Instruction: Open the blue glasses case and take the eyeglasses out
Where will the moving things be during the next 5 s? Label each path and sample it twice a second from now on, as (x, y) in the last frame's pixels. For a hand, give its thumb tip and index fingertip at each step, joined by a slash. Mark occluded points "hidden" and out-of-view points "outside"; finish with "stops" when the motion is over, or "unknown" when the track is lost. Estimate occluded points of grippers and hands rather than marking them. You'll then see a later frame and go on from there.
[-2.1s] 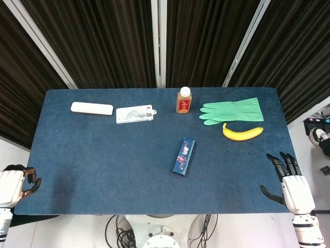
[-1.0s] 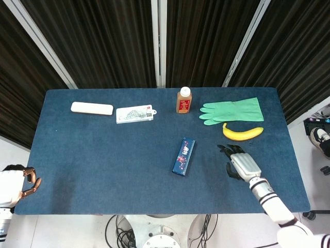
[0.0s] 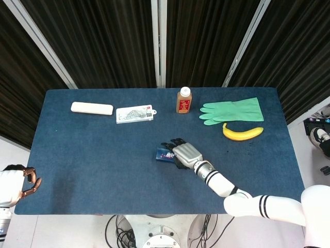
blue glasses case: (175, 157) (175, 158) (175, 158) (175, 158) (175, 157) (178, 160) (183, 163) (184, 160) (184, 159) (184, 159) (187, 159)
right hand: (175, 158)/(161, 144) (182, 165)/(168, 141) (179, 164)/(166, 145) (179, 163)/(166, 146) (179, 162)/(167, 146) (182, 161)/(173, 149) (187, 158)/(179, 149) (191, 156)/(181, 141) (200, 166)/(184, 138) (184, 170)/(167, 149) (169, 176)/(152, 164)

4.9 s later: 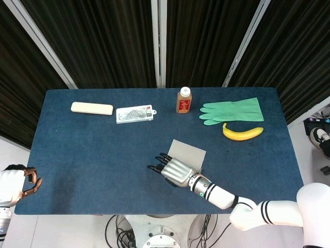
blue glasses case: (184, 159) (201, 156) (209, 157) (204, 158) (187, 163) (178, 160) (178, 160) (178, 160) (178, 160) (180, 159) (180, 153)
wire-rimmed eyeglasses: hidden hidden (203, 160) (197, 159) (181, 156) (173, 152) (173, 152) (173, 152) (173, 152) (174, 151) (173, 146)
right hand: (166, 179)/(148, 167) (182, 163)/(168, 152) (199, 163)/(181, 140) (197, 161)/(180, 137) (176, 156)/(160, 134) (173, 149)/(160, 130) (178, 149)/(168, 135) (176, 148)/(168, 137) (175, 147)/(169, 139) (174, 146)/(169, 139) (173, 142)/(168, 136)

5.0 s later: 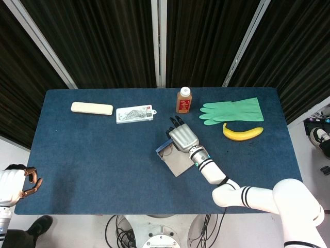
wire-rimmed eyeglasses: (173, 146) (174, 145) (177, 144) (179, 144) (184, 164) (185, 167) (185, 167) (185, 167) (184, 168) (173, 170) (153, 169)
right hand: (173, 142)/(168, 136) (175, 141)/(171, 134) (178, 139)/(174, 133) (180, 138)/(175, 132) (181, 138)/(177, 132) (181, 144)/(172, 122) (185, 161)/(178, 148) (186, 167)/(181, 161) (185, 166)/(182, 162) (174, 167)/(170, 164) (159, 168)/(149, 159)

